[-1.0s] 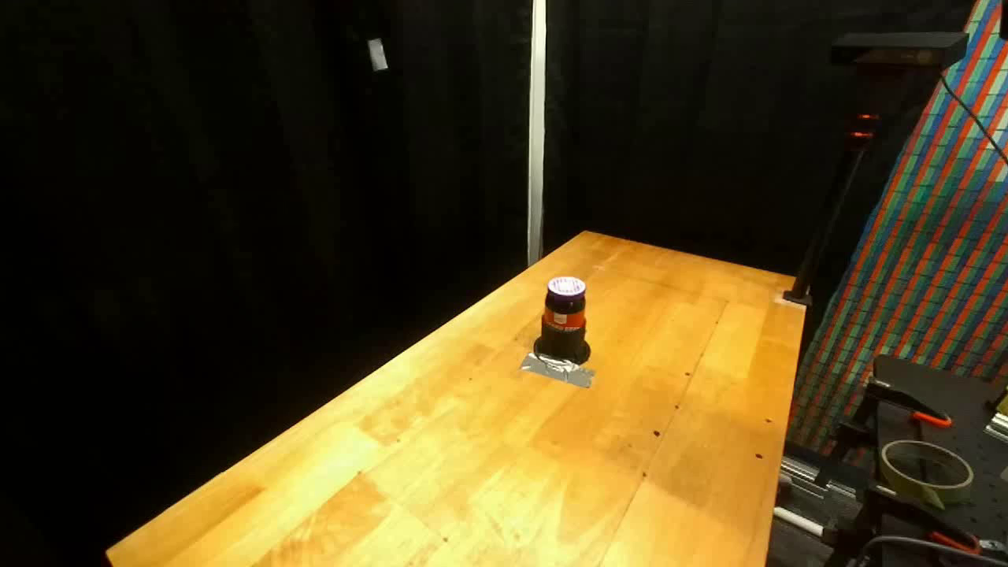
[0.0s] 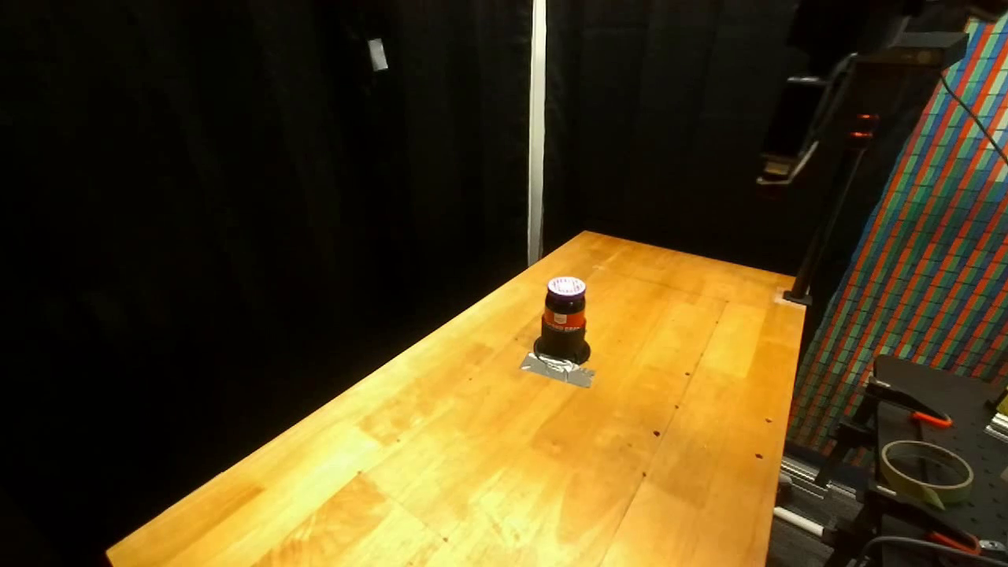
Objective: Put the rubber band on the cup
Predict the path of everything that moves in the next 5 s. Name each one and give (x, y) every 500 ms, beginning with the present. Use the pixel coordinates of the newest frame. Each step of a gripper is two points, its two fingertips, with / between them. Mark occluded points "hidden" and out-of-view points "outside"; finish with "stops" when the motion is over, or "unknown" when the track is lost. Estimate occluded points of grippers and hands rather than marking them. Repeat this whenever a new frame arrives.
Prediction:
thin tan rubber band: (783, 162) (694, 198) (606, 234) (562, 259) (556, 273) (557, 282) (562, 286) (567, 290) (574, 298) (576, 307) (570, 309)
black two-finger robot gripper: (764, 178)/(806, 167) (675, 213)/(717, 200) (585, 249)/(628, 234) (542, 273)/(584, 258) (535, 287)/(576, 272) (535, 295)/(578, 281) (540, 296)/(584, 285) (546, 298)/(591, 289) (555, 309)/(601, 300) (569, 321)/(605, 314) (570, 317)/(590, 315)

